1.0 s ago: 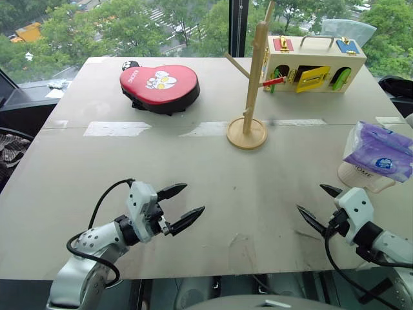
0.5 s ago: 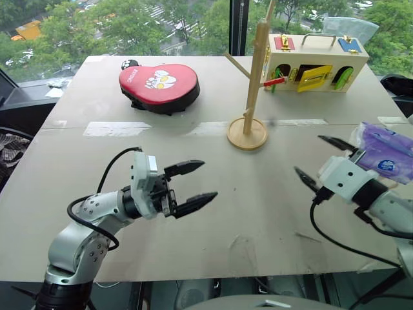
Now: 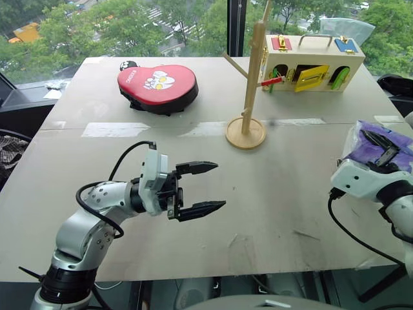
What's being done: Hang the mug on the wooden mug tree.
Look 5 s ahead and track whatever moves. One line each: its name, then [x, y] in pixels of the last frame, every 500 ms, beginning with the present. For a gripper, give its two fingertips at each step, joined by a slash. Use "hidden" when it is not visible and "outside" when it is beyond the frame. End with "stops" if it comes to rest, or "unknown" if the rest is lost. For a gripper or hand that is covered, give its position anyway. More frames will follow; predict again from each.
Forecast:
purple tissue pack: [380, 150] [379, 147] [378, 141] hidden [407, 160] [407, 168] [407, 166] [407, 165] hidden hidden hidden
pale pink HOME mug: hidden hidden hidden [366, 167] [366, 167] [367, 167] [370, 168] [362, 159] [323, 121] [277, 93] [259, 101]
left gripper: [218, 165]/[226, 202] [217, 165]/[226, 201] [217, 165]/[227, 200] [218, 162]/[228, 198] [219, 165]/[230, 201] [219, 167]/[228, 204] [222, 169]/[227, 208] [218, 167]/[226, 206] [197, 155]/[211, 186] [177, 156]/[192, 183] [174, 156]/[190, 182]
right gripper: [361, 130]/[342, 163] [355, 138]/[351, 156] [352, 138]/[349, 145] outside outside outside [387, 182]/[376, 188] [376, 169]/[371, 175] [341, 125]/[337, 131] [293, 84]/[291, 91] [274, 81]/[272, 90]

